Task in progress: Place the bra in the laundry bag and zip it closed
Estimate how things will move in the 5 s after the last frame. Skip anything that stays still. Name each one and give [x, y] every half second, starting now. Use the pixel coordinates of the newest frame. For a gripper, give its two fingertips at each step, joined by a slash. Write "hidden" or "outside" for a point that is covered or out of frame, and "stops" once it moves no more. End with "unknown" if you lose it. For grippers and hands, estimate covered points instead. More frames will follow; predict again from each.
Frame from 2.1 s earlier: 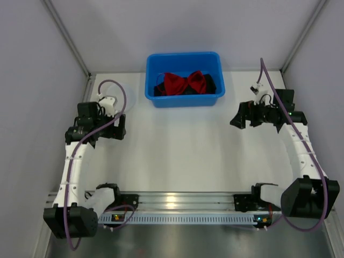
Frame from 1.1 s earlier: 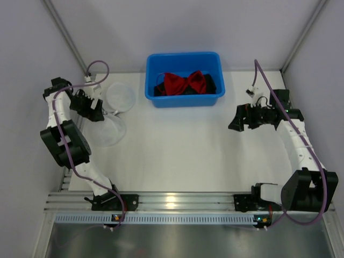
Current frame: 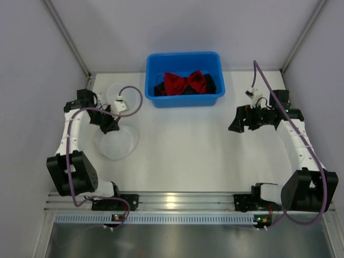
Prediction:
white mesh laundry bag: [117, 141] [174, 140] [207, 136] [202, 145] [198, 154] [197, 163] [197, 163] [207, 154] [238, 124] [233, 123] [219, 131]
robot's left gripper: [119, 129]/[119, 129] [179, 136]/[179, 136] [215, 127]/[215, 127] [201, 164]/[201, 164] [207, 165]/[203, 178] [182, 115]/[191, 130] [168, 108]/[179, 121] [161, 104]/[173, 116] [157, 101]/[170, 112] [153, 101]/[167, 108] [167, 131]/[180, 133]
robot's right gripper: [229, 128]/[242, 124] [242, 122]/[254, 124] [248, 124]/[259, 128] [247, 127]/[257, 129] [229, 133]/[239, 133] [215, 140]/[221, 141] [212, 145]/[217, 147] [225, 132]/[225, 132] [261, 107]/[261, 107] [228, 119]/[228, 119] [213, 129]/[222, 121]

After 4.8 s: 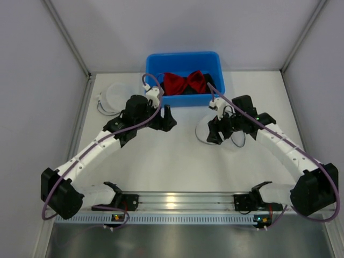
red bra: [184, 83] [184, 83] [184, 83] [184, 83] [184, 83] [184, 83] [184, 83] [184, 83] [180, 75] [182, 68] [191, 73]
white mesh laundry bag: [221, 130] [213, 134] [214, 134] [227, 130] [231, 126] stops
robot's left gripper: [163, 118]/[176, 122] [182, 135]/[192, 137] [191, 137]/[195, 138] [194, 122]/[200, 125] [173, 67]/[187, 71] [162, 78]/[174, 80] [161, 74]/[173, 77] [168, 77]/[169, 78] [168, 59]/[168, 59] [170, 45]/[170, 45] [186, 47]/[186, 47]
robot's right gripper: [208, 139]/[215, 130] [235, 115]/[242, 113] [237, 128]/[239, 128] [253, 125]/[253, 125] [256, 115]/[271, 119] [253, 107]/[270, 110] [252, 109]/[268, 112] [252, 110]/[268, 113] [252, 108]/[268, 111] [250, 107]/[266, 109] [249, 106]/[264, 108]

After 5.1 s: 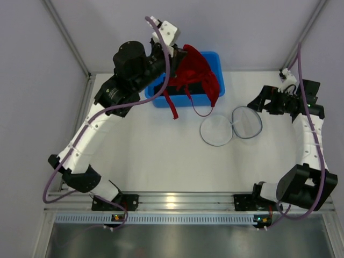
red bra: [194, 75] [186, 94] [182, 104] [185, 102] [188, 110] [181, 131] [171, 148] [162, 144] stops
robot's left gripper: [184, 50]/[184, 50] [174, 82]/[174, 82] [171, 82]/[171, 82] [179, 79]/[179, 79] [177, 91]/[177, 91] [148, 114]/[148, 114] [141, 132]/[141, 132] [130, 131]/[136, 133] [128, 122]/[139, 126] [143, 140]/[148, 144] [158, 147]/[159, 154]
robot's right gripper: [248, 105]/[263, 107] [236, 109]/[248, 107] [217, 127]/[228, 112] [207, 125]/[219, 111] [210, 106]/[212, 104] [202, 126]/[202, 125] [189, 143]/[189, 143] [185, 137]/[189, 130] [189, 131]/[195, 123] [187, 150]/[189, 148] [185, 154]/[186, 153]

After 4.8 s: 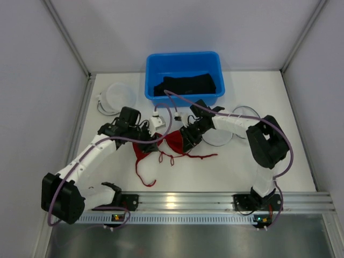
robot's left gripper: [155, 143]/[158, 149] [158, 149]/[157, 156] [163, 150]/[160, 156] [161, 155]/[161, 155] [150, 165]/[150, 165] [162, 159]/[157, 165] [168, 160]/[163, 165] [166, 164]/[166, 164] [173, 148]/[173, 148] [170, 147]/[170, 147] [170, 142]/[171, 147]
robot's right gripper: [183, 152]/[185, 150] [186, 153]/[187, 152] [186, 152]/[187, 151] [187, 151]/[189, 150] [188, 149]/[190, 148] [184, 149]/[187, 146] [184, 151]/[186, 149] [187, 154]/[189, 153] [187, 155]/[189, 153] [190, 154]/[193, 152] [189, 147]/[193, 145]

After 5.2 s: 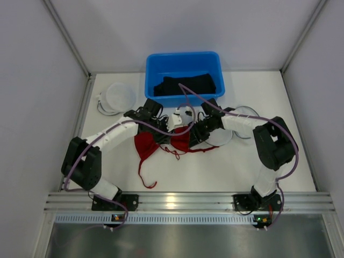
red bra: [163, 144] [163, 144] [165, 143] [163, 145] [159, 147] [158, 148] [157, 148] stops
robot's left gripper: [168, 138]/[169, 143] [163, 146]/[164, 153] [165, 147]/[165, 154] [159, 161]/[159, 161] [147, 172]/[147, 172] [155, 162]/[154, 163] [153, 154]/[153, 157] [154, 156]/[155, 158] [151, 158]/[153, 160] stops
robot's right gripper: [189, 146]/[191, 145] [189, 149]/[191, 148] [189, 148]/[191, 147] [190, 144]/[191, 144] [190, 143]/[191, 142] [185, 145]/[188, 141] [198, 148]/[199, 141] [180, 167]/[177, 160] [172, 174]/[169, 168] [169, 171]/[168, 171] [171, 170]/[168, 164]

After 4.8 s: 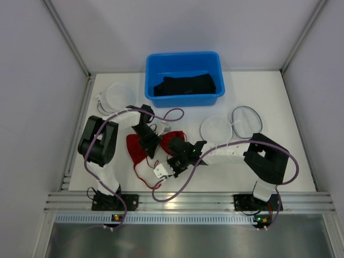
robot's left gripper: [151, 156]/[153, 158] [151, 156]/[153, 158] [151, 156]/[152, 158] [150, 155]/[152, 157] [149, 139]/[153, 142] [125, 143]/[130, 143] [125, 140]/[129, 141] [127, 133]/[131, 134] [126, 133]/[130, 133] [125, 131]/[129, 132] [120, 130]/[124, 130]
robot's right gripper: [171, 170]/[170, 170] [168, 171]/[164, 163] [165, 168]/[165, 168] [178, 171]/[178, 171] [183, 168]/[179, 158] [198, 153]/[200, 145] [200, 160]/[201, 154] [182, 182]/[180, 175] [176, 177]/[176, 177] [163, 133]/[163, 133] [148, 137]/[148, 137]

